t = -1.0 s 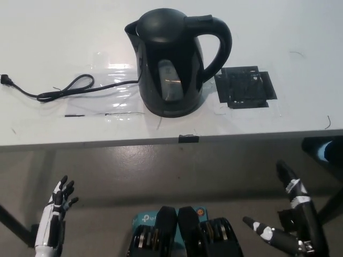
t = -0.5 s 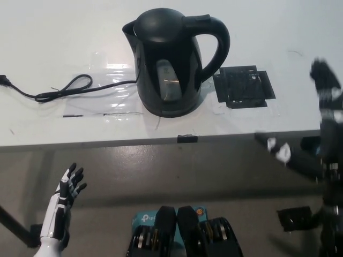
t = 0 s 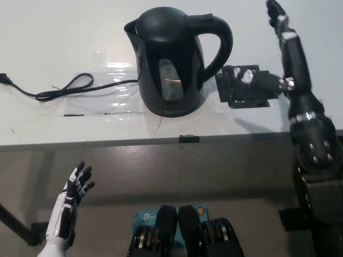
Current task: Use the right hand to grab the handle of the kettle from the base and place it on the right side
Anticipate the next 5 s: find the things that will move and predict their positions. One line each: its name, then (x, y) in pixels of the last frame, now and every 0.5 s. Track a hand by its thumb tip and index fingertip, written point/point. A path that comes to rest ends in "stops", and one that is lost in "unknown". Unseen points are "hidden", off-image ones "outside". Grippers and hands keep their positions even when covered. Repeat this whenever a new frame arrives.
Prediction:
black electric kettle: (174, 61) (174, 61) (174, 61) (174, 61) (174, 60) (176, 55) (181, 43) (207, 12) (245, 5) (259, 35) (254, 44)
left hand: (71, 180)/(83, 162) (71, 187)/(83, 170) (71, 187)/(83, 169) (72, 185)/(83, 167) (72, 183)/(84, 165) (71, 181)/(84, 163) (72, 180)/(84, 163) (72, 180)/(85, 163) (70, 183)/(83, 165) stops
right hand: (223, 69)/(270, 1) (207, 52)/(242, 0) (209, 54)/(239, 0) (206, 52)/(235, 0) (209, 38)/(230, 0) (216, 28)/(224, 0) (223, 17)/(228, 0) (244, 0)/(255, 0) (287, 0)/(302, 0) (297, 10)/(312, 0) (297, 23)/(317, 0)

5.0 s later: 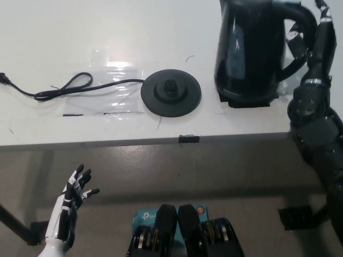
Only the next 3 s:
black electric kettle: (254, 44) (241, 53) stops
left hand: (70, 183)/(83, 165) (68, 183)/(80, 164) (69, 185)/(81, 167) (68, 171)/(81, 153) (67, 151)/(80, 132) (73, 166)/(87, 148) (77, 197)/(92, 179)
right hand: (297, 23)/(317, 0) (278, 62)/(302, 36) (267, 85)/(302, 51) (272, 116)/(326, 70) (263, 159)/(317, 106) (248, 188)/(287, 135) (247, 213)/(282, 162)

